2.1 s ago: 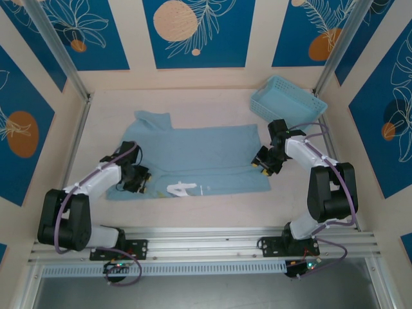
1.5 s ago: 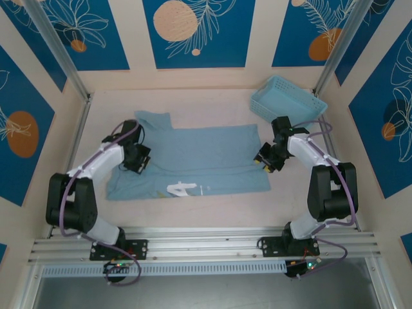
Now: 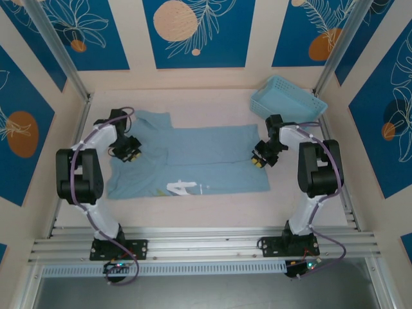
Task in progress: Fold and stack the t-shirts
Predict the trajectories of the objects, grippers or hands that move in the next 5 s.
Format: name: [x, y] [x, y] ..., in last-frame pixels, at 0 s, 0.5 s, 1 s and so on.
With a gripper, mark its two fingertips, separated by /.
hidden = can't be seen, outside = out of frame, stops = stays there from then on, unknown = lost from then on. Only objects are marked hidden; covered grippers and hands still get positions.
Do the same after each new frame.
light blue t-shirt: [187, 160] [188, 158] [188, 158] [188, 158] [188, 158] [188, 158] [187, 159] [185, 167] [182, 181] stops
robot's left gripper: [136, 158]/[138, 157] [135, 154]/[139, 151] [143, 147]/[148, 144] [164, 151]/[169, 149] [170, 151]/[170, 151] [165, 149]/[176, 148] [135, 178]/[140, 175] [130, 190]/[133, 186] [123, 200]/[127, 195] [126, 128]/[137, 121] [125, 120]/[135, 114]
robot's right gripper: [255, 163]/[256, 164] [257, 160]/[257, 161] [258, 153]/[261, 155] [240, 145]/[246, 150] [239, 142]/[244, 146] [247, 151]/[252, 155] [254, 166]/[258, 170] [252, 181]/[256, 184] [254, 199]/[261, 202] [260, 153]/[267, 158] [260, 145]/[266, 149]

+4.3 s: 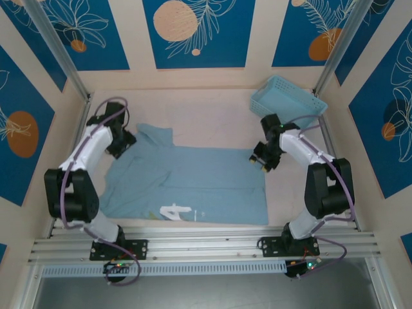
light blue t-shirt: [182, 183] [182, 183] [182, 183] [182, 182] [184, 179] [185, 176] [185, 174] [186, 176] [187, 181] [187, 187] [187, 189]
robot's left gripper: [121, 154]/[130, 146] [128, 120]/[139, 114] [125, 121]/[136, 115] [129, 125]/[140, 119] [141, 126]/[145, 124] [141, 115]/[141, 115] [140, 108]/[140, 108] [128, 120]/[128, 120] [111, 148]/[111, 148] [102, 183]/[102, 183] [103, 198]/[103, 198]
robot's right gripper: [255, 163]/[262, 168] [262, 149]/[269, 154] [258, 149]/[263, 152] [262, 150]/[262, 150] [262, 150]/[262, 151] [261, 142]/[261, 142] [259, 138]/[259, 138] [260, 140]/[260, 140] [267, 149]/[267, 149] [269, 166]/[269, 166] [269, 171]/[269, 171]

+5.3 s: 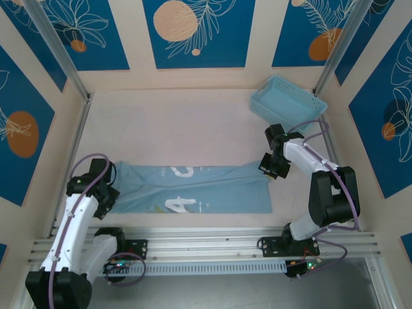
robot's left gripper: [105, 207]/[105, 207] [105, 207]/[105, 207] [102, 187]/[111, 176] [115, 167]/[124, 160] [118, 168]/[125, 163] [114, 166]/[122, 161] [145, 173]/[150, 170] [147, 177]/[151, 174] [146, 177]/[150, 175] [146, 177]/[150, 175] [153, 167]/[157, 165]
robot's right gripper: [270, 176]/[270, 176] [270, 178]/[271, 178] [269, 172]/[276, 175] [263, 162]/[271, 167] [262, 161]/[266, 164] [268, 176]/[273, 181] [265, 188]/[269, 193] [268, 190]/[268, 190] [270, 193]/[270, 193] [268, 202]/[268, 202] [265, 190]/[269, 195]

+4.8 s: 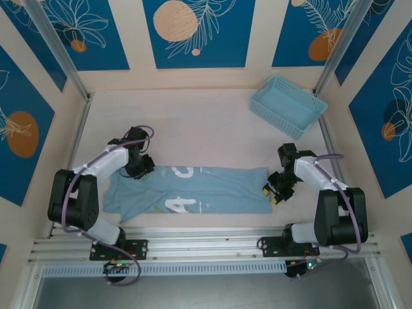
robot's left gripper: [146, 175]/[150, 173] [160, 167]/[164, 165] [148, 165]/[151, 163] [149, 167]/[152, 165] [149, 167]/[153, 165] [148, 172]/[150, 171] [126, 161]/[134, 157] [117, 168]/[124, 163] [116, 171]/[116, 171] [107, 183]/[116, 178] [144, 175]/[148, 173]
robot's right gripper: [267, 196]/[272, 200] [265, 193]/[266, 194] [267, 175]/[270, 178] [264, 165]/[268, 169] [266, 171]/[267, 172] [272, 175]/[272, 176] [267, 169]/[270, 172] [253, 177]/[255, 180] [254, 178]/[256, 179] [256, 177]/[258, 178] [245, 178]/[247, 179]

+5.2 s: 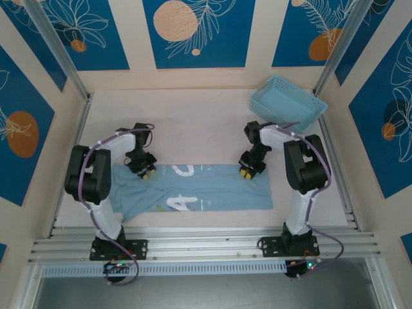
light blue t-shirt: [189, 188] [195, 161] stops
robot's left gripper: [147, 177]/[151, 174] [149, 150]/[156, 145] [154, 158]/[160, 155] [160, 160]/[165, 158] [164, 160]/[164, 160] [170, 169]/[170, 169] [175, 183]/[179, 181] [136, 168]/[141, 165] [135, 168]/[138, 166] [133, 170]/[138, 168] [136, 168]/[137, 167]
robot's right gripper: [245, 176]/[247, 178] [249, 145]/[252, 147] [236, 146]/[241, 148] [226, 139]/[232, 143] [226, 141]/[233, 144] [229, 142]/[236, 145] [223, 143]/[228, 147] [220, 143]/[225, 147] [217, 143]/[222, 147] stops

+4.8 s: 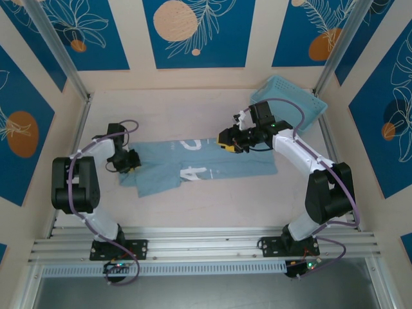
light blue t-shirt: [194, 162] [194, 162] [195, 162] [196, 161] [196, 160] [197, 160] [197, 160] [201, 154] [202, 153] [204, 152] [208, 152]
robot's left gripper: [135, 169]/[138, 167] [136, 168]/[136, 168] [136, 173]/[136, 173] [135, 156]/[135, 156] [135, 149]/[135, 149] [127, 150]/[136, 146] [153, 163]/[156, 161] [168, 123]/[172, 120] [174, 132]/[176, 129] [175, 135]/[177, 132] [198, 121]/[200, 118]
robot's right gripper: [217, 143]/[221, 146] [216, 143]/[221, 147] [216, 143]/[221, 147] [217, 145]/[221, 148] [217, 145]/[221, 148] [230, 146]/[235, 150] [249, 153]/[253, 155] [234, 185]/[239, 187] [221, 151]/[226, 154] [224, 156]/[229, 158] [221, 171]/[225, 174]

